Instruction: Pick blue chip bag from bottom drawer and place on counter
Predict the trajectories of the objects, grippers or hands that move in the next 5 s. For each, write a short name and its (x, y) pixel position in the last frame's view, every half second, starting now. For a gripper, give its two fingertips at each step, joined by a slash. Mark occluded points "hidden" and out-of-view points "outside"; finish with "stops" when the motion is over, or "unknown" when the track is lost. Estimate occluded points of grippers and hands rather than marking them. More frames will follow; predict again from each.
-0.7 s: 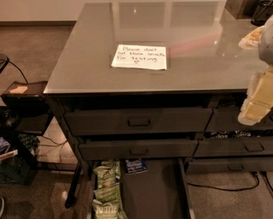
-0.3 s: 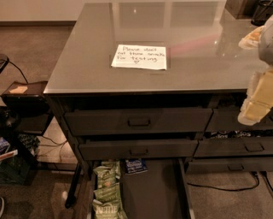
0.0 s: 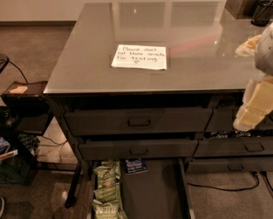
robot gripper: (238, 127)/(237, 51) (214, 154)/(217, 84) (197, 170)/(202, 106) (183, 180)/(191, 122) (176, 186)/(185, 133) (172, 190)/(181, 141) (167, 194)/(177, 147) (162, 197)/(172, 152) (158, 197)/(168, 156) (153, 198)/(164, 159) (148, 199)/(158, 163)

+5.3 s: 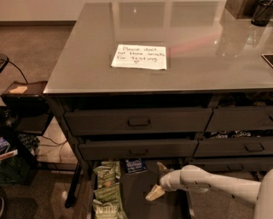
robot gripper: (147, 199)/(158, 163) (144, 199)/(156, 165) (141, 195)/(153, 165) (137, 189)/(149, 165) (135, 184)/(147, 162) (135, 180)/(147, 160) (134, 177)/(147, 159) (132, 174)/(146, 158) (131, 172)/(144, 158) (131, 170)/(141, 160) (131, 169)/(139, 161)

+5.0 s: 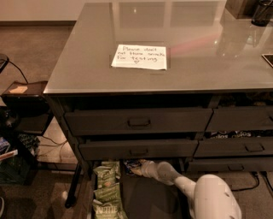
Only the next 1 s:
blue chip bag: (133, 163) (134, 167) (136, 171)
robot gripper: (131, 169)/(139, 161) (135, 173)/(141, 165) (138, 177)/(143, 170)

